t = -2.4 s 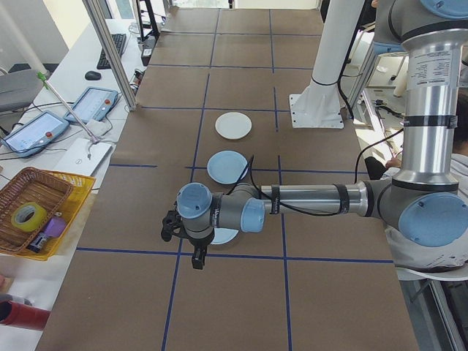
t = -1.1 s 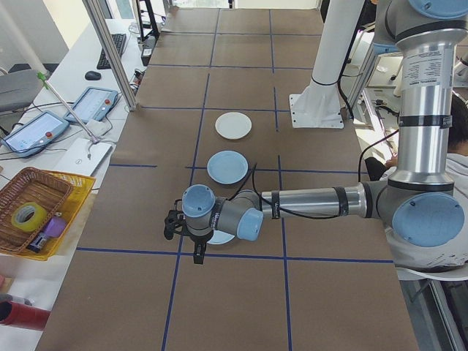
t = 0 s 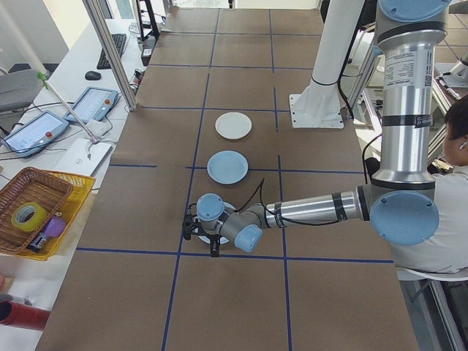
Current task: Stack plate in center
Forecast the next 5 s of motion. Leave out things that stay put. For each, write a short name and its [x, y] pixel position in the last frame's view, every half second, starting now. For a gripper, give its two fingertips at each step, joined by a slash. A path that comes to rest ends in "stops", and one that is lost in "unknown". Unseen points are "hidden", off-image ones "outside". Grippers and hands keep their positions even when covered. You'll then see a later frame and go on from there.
light blue plate: [219, 223] [219, 222] [219, 213] [219, 204] [220, 194] [223, 182] [226, 171] [227, 166] stops
black robot gripper: [214, 256]/[215, 250] [218, 253]/[218, 249] [217, 246]/[217, 241] [216, 237]/[217, 234] [217, 228]/[217, 224] [221, 211]/[221, 207] [225, 195]/[225, 190] [225, 181]/[226, 175] [223, 168]/[224, 163] [229, 157]/[229, 152] [234, 146]/[235, 141]

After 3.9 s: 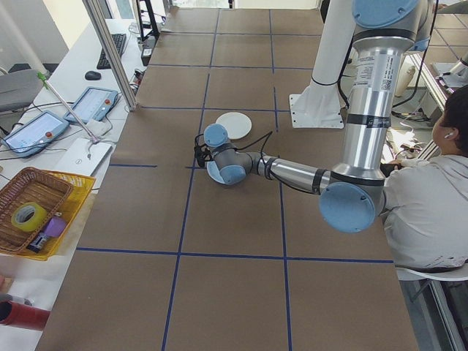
white plate: [233, 125] [233, 125] [233, 125] [233, 125] [233, 125] [234, 123] [233, 121] [228, 119] [233, 143] [233, 155] [230, 159]
black robot gripper: [222, 170]/[223, 165] [228, 159]/[228, 154] [233, 147]/[234, 143] [237, 140]/[238, 136] [238, 140]/[238, 136] [238, 139]/[238, 136] [235, 139]/[235, 136] [225, 143]/[226, 140] [229, 170]/[229, 166] [228, 182]/[229, 179] [224, 185]/[225, 181]

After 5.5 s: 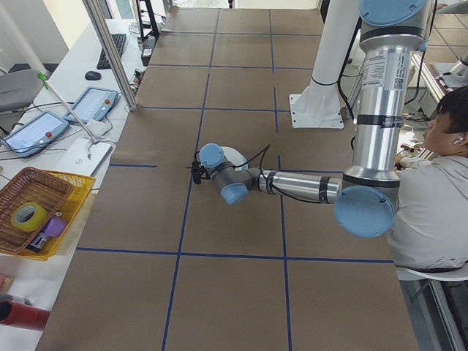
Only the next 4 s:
black robot gripper: [220, 188]/[221, 184] [217, 192]/[218, 187] [214, 198]/[215, 192] [205, 222]/[206, 216] [196, 247]/[197, 240] [190, 262]/[191, 255] stops

